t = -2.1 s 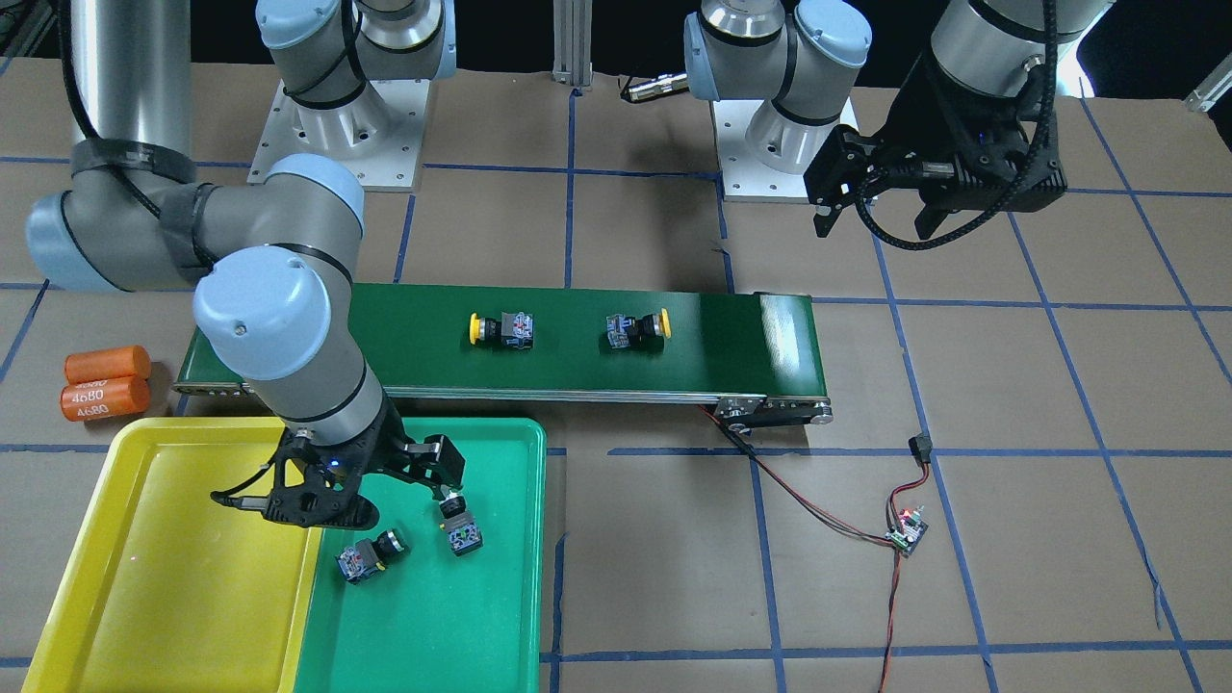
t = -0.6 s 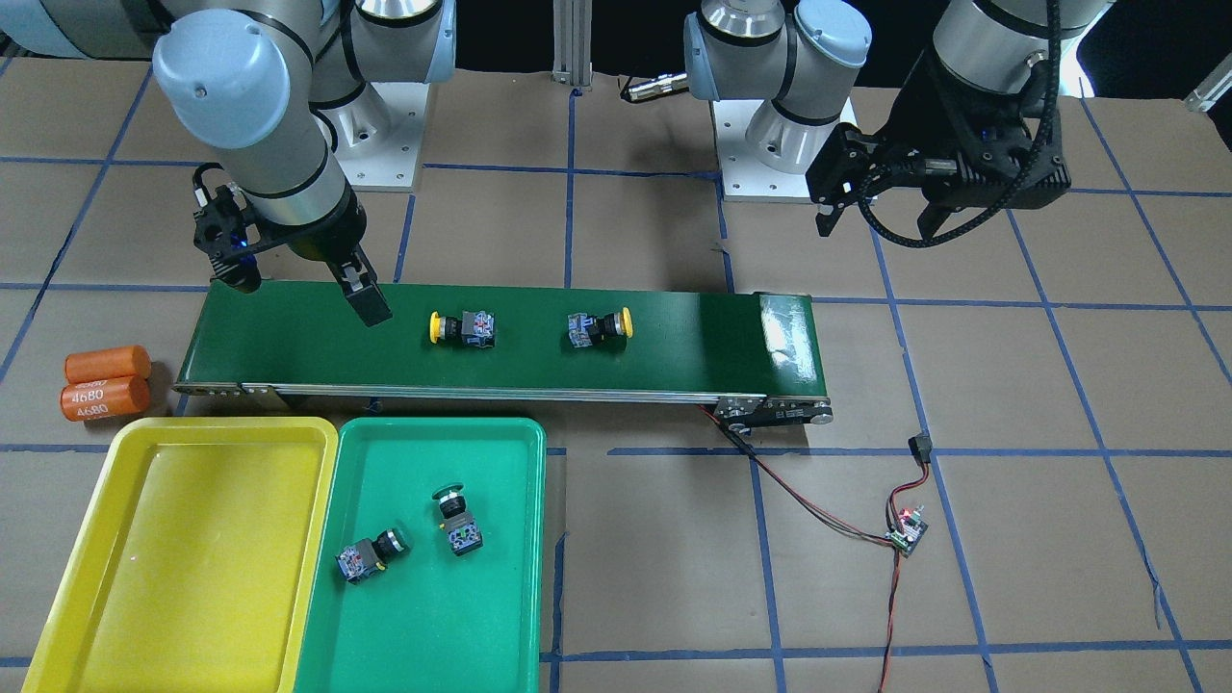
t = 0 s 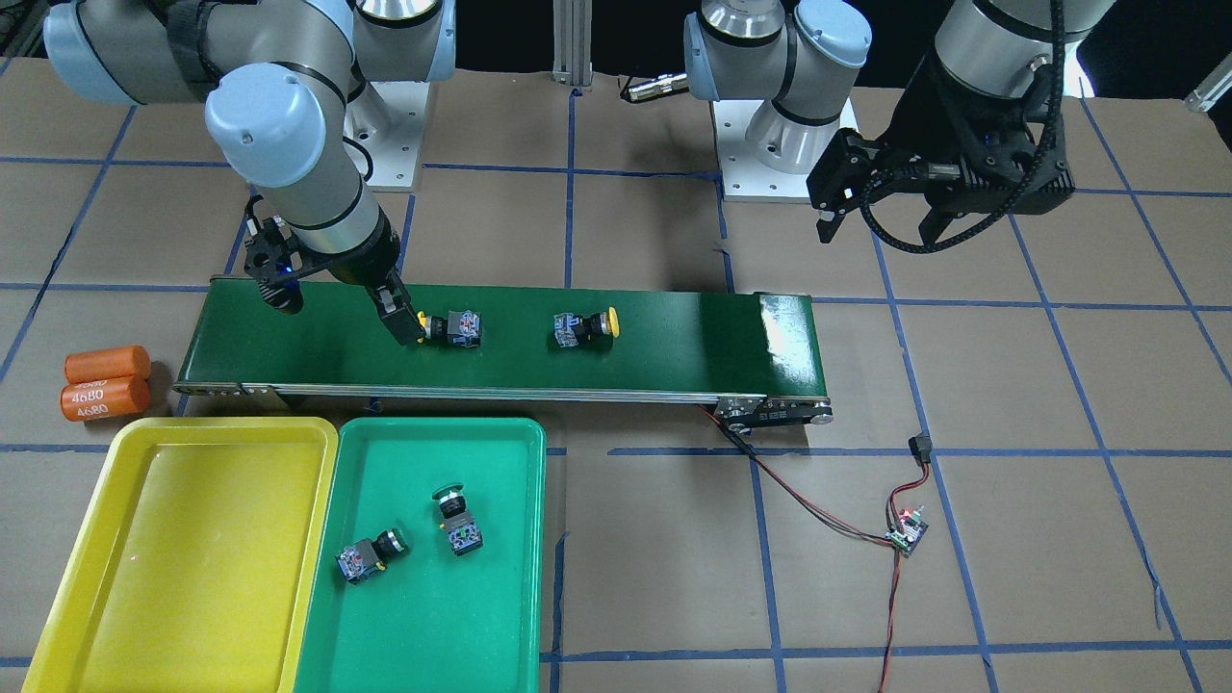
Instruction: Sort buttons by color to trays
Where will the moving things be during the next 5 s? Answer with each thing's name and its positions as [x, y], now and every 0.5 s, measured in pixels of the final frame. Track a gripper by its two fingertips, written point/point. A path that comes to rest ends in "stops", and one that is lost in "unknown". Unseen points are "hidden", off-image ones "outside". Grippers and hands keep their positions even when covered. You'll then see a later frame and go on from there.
yellow push button: [449, 329] [435, 329] [420, 329] [404, 329] [387, 329] [349, 350] [307, 374] [265, 439] [223, 506] [212, 523] [212, 522]
yellow push button: [585, 327] [572, 327] [559, 327] [544, 326] [529, 325] [515, 324] [501, 323] [487, 323] [472, 323] [457, 323] [443, 323]
robot's right gripper: [415, 332]/[390, 274] [422, 336]/[398, 279] [425, 337]/[401, 280] [423, 340]/[399, 285] [419, 336]/[399, 295] [393, 333]/[378, 308] [349, 367]/[331, 343] [240, 473]/[219, 450] [232, 506]/[192, 462] [236, 398]/[185, 345] [292, 300]/[250, 247]

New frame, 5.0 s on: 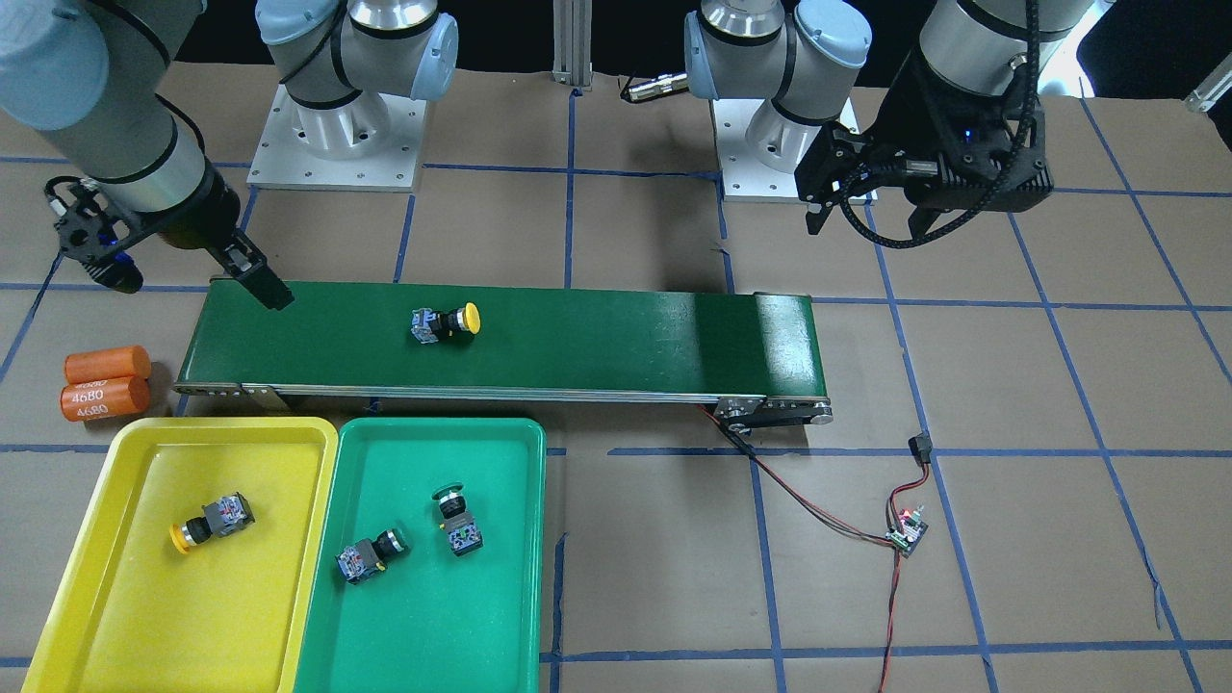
yellow push button: [445, 323] [430, 323] [415, 322] [401, 321] [389, 320] [376, 320] [341, 325] [299, 367] [255, 464] [212, 561] [208, 570]
robot's right gripper: [284, 302]/[241, 249] [337, 296]/[307, 242] [356, 324]/[326, 272] [363, 329]/[334, 278] [373, 337]/[345, 286] [374, 337]/[346, 289] [365, 331]/[354, 313] [295, 365]/[283, 345] [227, 491]/[212, 469] [230, 518]/[192, 464] [222, 378]/[158, 330]

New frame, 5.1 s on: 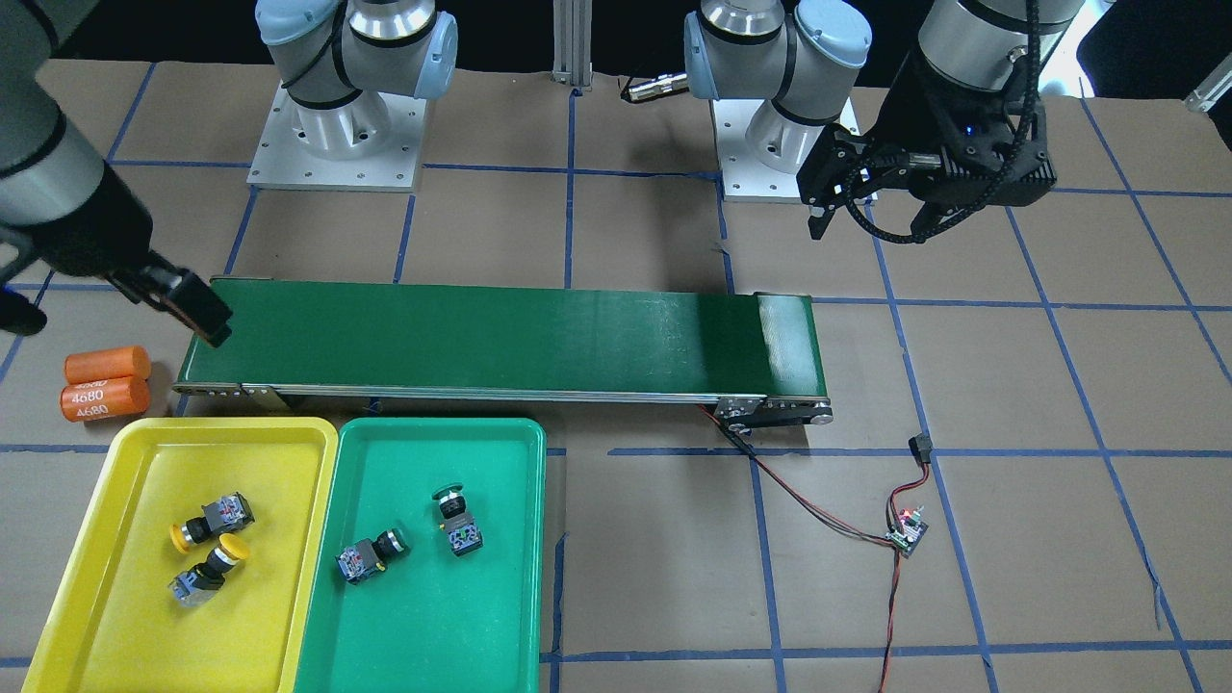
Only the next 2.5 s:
robot's right gripper: [222, 341]/[150, 298] [283, 243]/[188, 226] [324, 226]/[229, 216] [327, 223]/[231, 212] [333, 194]/[236, 183] [341, 190]/[246, 181]

